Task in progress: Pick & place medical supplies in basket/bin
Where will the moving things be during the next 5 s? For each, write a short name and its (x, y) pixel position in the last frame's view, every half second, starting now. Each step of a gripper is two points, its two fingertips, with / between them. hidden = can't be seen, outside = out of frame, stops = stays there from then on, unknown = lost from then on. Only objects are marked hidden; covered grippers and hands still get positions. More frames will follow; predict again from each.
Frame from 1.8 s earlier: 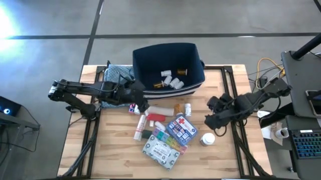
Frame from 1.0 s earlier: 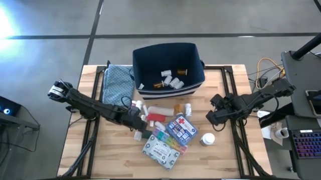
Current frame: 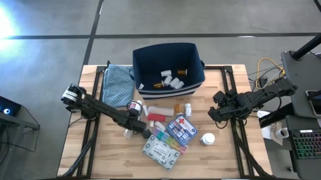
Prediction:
tall white spray can: (133, 125) (132, 118) (135, 85) (150, 77) (157, 86) stops
robot's left gripper: (130, 123)/(136, 126) (128, 120)/(130, 121) (135, 86)/(137, 87) (145, 57)/(152, 61) (127, 79)/(135, 86) (131, 102)/(139, 107) stops
robot's right gripper: (211, 107)/(220, 98) (210, 102)/(219, 94) (210, 102)/(219, 94) (209, 102)/(219, 94) (209, 102)/(219, 94) (212, 121)/(217, 111) (215, 139)/(217, 126) (212, 142)/(213, 128) (210, 144)/(205, 131) (205, 147)/(203, 133) (204, 143)/(204, 133)

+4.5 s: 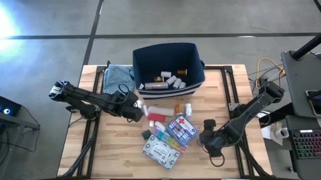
large supplement bottle with white cap: (203, 141) hidden (196, 106) (190, 72) (180, 78) (174, 87) stops
small pink-labelled bottle: hidden hidden hidden (132, 107) (132, 107) (133, 107) (134, 107) (136, 106) (143, 95) (151, 71) (160, 72)
robot's left gripper: (131, 101)/(138, 108) (131, 101)/(138, 108) (131, 101)/(138, 108) (125, 101)/(133, 106) (122, 100)/(131, 103) (124, 107)/(132, 108) (131, 108)/(136, 109) (134, 110)/(138, 111) (140, 106)/(144, 108) (147, 62)/(151, 65) (149, 65)/(156, 70)
robot's right gripper: (205, 147)/(203, 133) (204, 143)/(204, 133) (195, 101)/(200, 93) (187, 60)/(194, 54) (176, 64)/(182, 56) (179, 69)/(185, 62) (179, 71)/(185, 64) (179, 72)/(185, 65) (179, 73)/(185, 65) (178, 71)/(184, 64) (182, 75)/(188, 68)

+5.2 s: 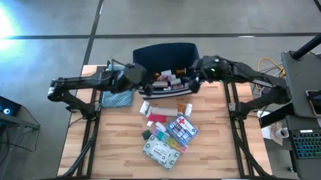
small pink-labelled bottle: (164, 78) (166, 78) (168, 78) (169, 78) (169, 78) (169, 78) (169, 78) (169, 78) (167, 78) (156, 75) (154, 74)
white bottle with pale blue label: (188, 110) (188, 110) (188, 110) hidden hidden hidden (191, 105) (197, 75) (180, 71) (178, 77) (180, 77)
robot's left gripper: (148, 73)/(155, 80) (147, 82)/(153, 90) (148, 94)/(153, 101) (146, 103)/(152, 109) (146, 103)/(152, 109) (146, 103)/(152, 109) (146, 103)/(152, 109) (146, 102)/(152, 108) (144, 102)/(150, 108) (137, 109)/(144, 111) (139, 107)/(146, 109)
robot's right gripper: (184, 79)/(189, 70) (203, 102)/(205, 93) (195, 116)/(192, 106) (194, 113)/(188, 106) (190, 115)/(184, 109) (191, 117)/(188, 109) (195, 116)/(194, 112) (194, 76)/(197, 71) (176, 59)/(181, 55) (180, 55)/(187, 48) (186, 56)/(193, 50)

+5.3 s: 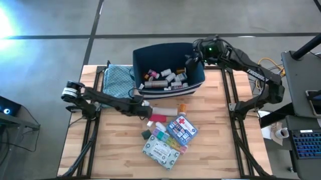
white medicine bottle: (145, 107) (145, 107) (147, 102) (151, 93) (160, 70) (156, 86) stops
robot's left gripper: (138, 107)/(146, 110) (138, 105)/(145, 108) (142, 114)/(145, 116) (151, 92)/(153, 95) (152, 63)/(159, 68) (152, 78)/(158, 87) (148, 93)/(153, 103) (152, 100)/(153, 110) (164, 112)/(161, 122) (174, 122)/(174, 130) (171, 123)/(174, 128)
robot's right gripper: (186, 56)/(192, 50) (186, 57)/(193, 51) (187, 58)/(193, 52) (187, 58)/(193, 52) (191, 70)/(196, 63) (197, 104)/(198, 96) (203, 124)/(202, 115) (199, 142)/(198, 133) (192, 142)/(193, 135) (195, 142)/(196, 134) (195, 138)/(196, 131)

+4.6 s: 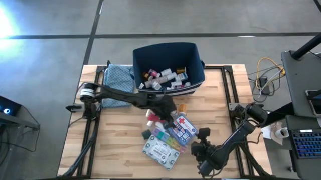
blue first aid kit: (182, 129) (182, 129) (183, 129) (184, 129) (185, 127) (185, 127) (185, 128) (185, 132) (181, 136) stops
robot's left gripper: (173, 121)/(175, 127) (171, 122)/(174, 127) (168, 122)/(172, 128) (168, 122)/(172, 128) (168, 123)/(172, 128) (171, 123)/(175, 129) (169, 127)/(173, 133) (171, 128)/(175, 133) (171, 124)/(175, 130) (168, 134)/(168, 142) (172, 137)/(174, 139)
robot's right gripper: (194, 141)/(195, 134) (194, 139)/(195, 132) (192, 143)/(194, 136) (191, 147)/(193, 136) (193, 139)/(197, 128) (201, 129)/(209, 126) (196, 124)/(203, 125) (189, 128)/(196, 127) (185, 133)/(192, 130) (185, 127)/(192, 125) (185, 128)/(192, 125)

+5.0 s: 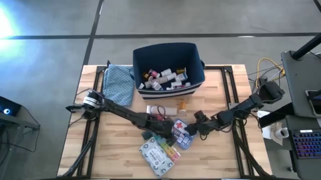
blue first aid kit: (181, 134) (182, 132) (182, 134) (183, 137) (183, 134) (184, 129) (185, 126) (185, 122) (180, 105) (176, 88) (173, 80)
robot's left gripper: (172, 137)/(174, 139) (173, 139)/(176, 142) (172, 142)/(175, 144) (173, 142)/(176, 144) (173, 140)/(176, 142) (175, 133)/(178, 135) (176, 132)/(179, 134) (179, 132)/(182, 135) (175, 130)/(177, 134) (166, 120)/(169, 124) (157, 111)/(160, 113)
robot's right gripper: (185, 128)/(192, 125) (185, 126)/(192, 123) (185, 132)/(192, 127) (183, 135)/(189, 131) (184, 136)/(189, 131) (183, 134)/(187, 129) (185, 132)/(190, 127) (187, 131)/(189, 128) (191, 96)/(193, 93) (180, 68)/(184, 66) (180, 71)/(186, 65)

